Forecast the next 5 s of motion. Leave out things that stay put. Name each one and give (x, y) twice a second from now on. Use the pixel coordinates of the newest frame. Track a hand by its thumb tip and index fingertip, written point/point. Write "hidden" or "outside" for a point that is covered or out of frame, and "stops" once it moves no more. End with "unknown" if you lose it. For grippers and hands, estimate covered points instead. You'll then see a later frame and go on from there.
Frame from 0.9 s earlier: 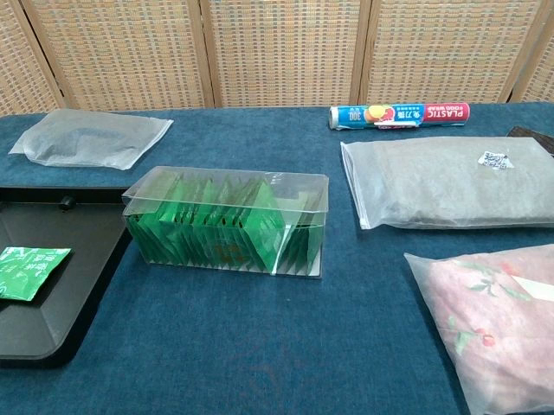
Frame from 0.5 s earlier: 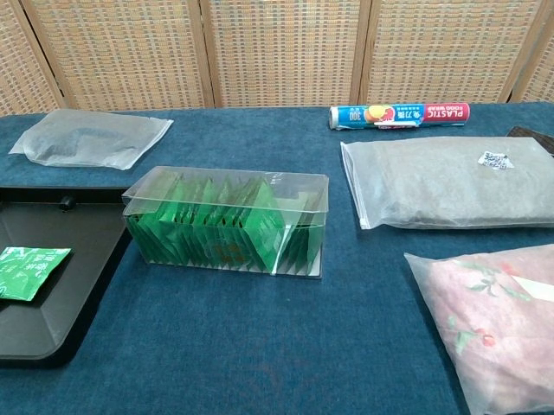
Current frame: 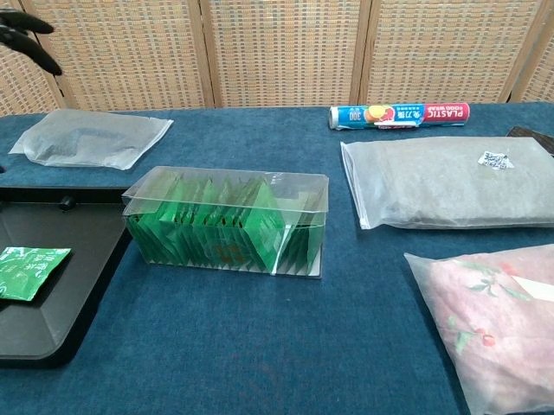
clear plastic box with hinged lid: (229, 220) (229, 220) (229, 220) (229, 219) (229, 219) (229, 219) (230, 215) (231, 202) (231, 192) (231, 198) (230, 204)
left robot hand: (3, 170)/(60, 73) (173, 191)/(212, 126) (196, 215)/(232, 156) (209, 217)/(239, 169) (210, 211)/(236, 171) (207, 206)/(232, 173) (212, 181)/(230, 173) (210, 141)/(229, 144) (204, 111)/(219, 101) (190, 110)/(197, 75) (183, 108)/(200, 86)

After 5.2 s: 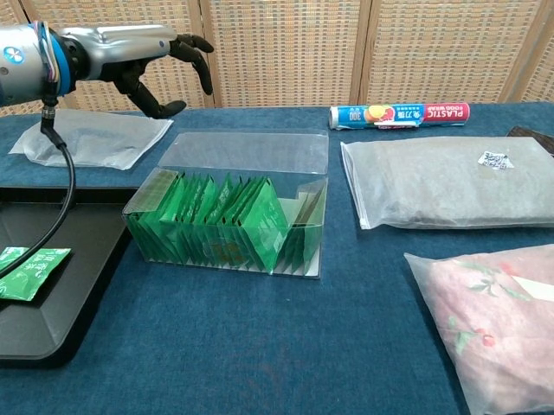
green tea packet: (217, 218) (217, 218) (217, 218) (217, 218) (217, 218) (217, 218) (216, 219) (215, 220) (215, 220) (219, 210) (202, 147)
left robot hand: (183, 104)/(209, 93) (200, 152)/(222, 148) (223, 174)/(243, 171) (231, 184)/(251, 180) (215, 196)/(235, 192) (204, 197)/(225, 192) (205, 203)/(223, 199) (206, 207)/(219, 205) (210, 210)/(217, 207) (215, 196)/(221, 194) (199, 130)/(205, 127)

